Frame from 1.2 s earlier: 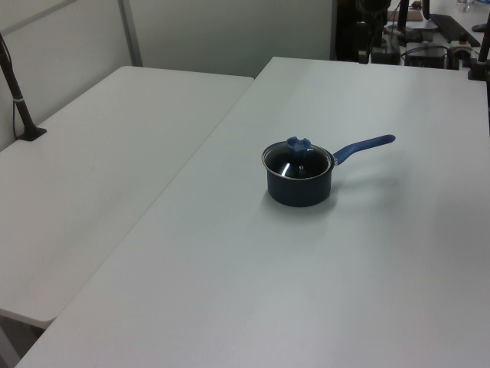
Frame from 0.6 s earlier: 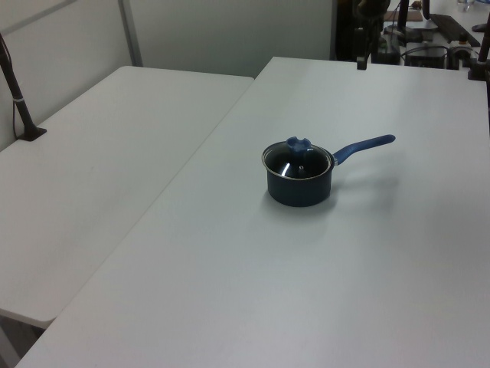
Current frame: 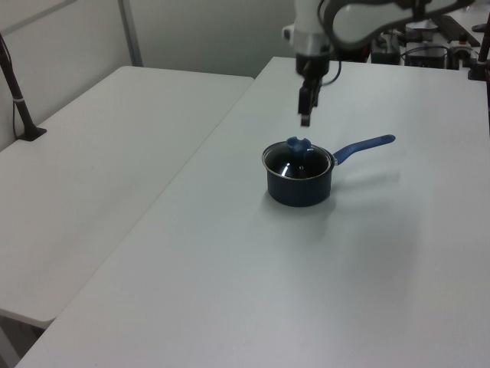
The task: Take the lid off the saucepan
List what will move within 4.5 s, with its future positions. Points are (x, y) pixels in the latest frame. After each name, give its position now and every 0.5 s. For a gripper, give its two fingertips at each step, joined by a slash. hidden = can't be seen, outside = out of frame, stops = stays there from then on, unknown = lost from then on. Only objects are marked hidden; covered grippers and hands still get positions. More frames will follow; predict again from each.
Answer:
glass lid with blue knob: (298, 159) (298, 159) (297, 159) (299, 152) (314, 125) (341, 103) (351, 116) (350, 125) stops
black robot gripper: (305, 125)/(315, 106) (293, 150)/(300, 129) (291, 154)/(298, 139) (295, 146)/(299, 137) (311, 119)/(316, 111) (337, 98)/(343, 92) (347, 112)/(352, 105) (345, 121)/(351, 112) (341, 108)/(351, 89) (350, 74)/(361, 57)

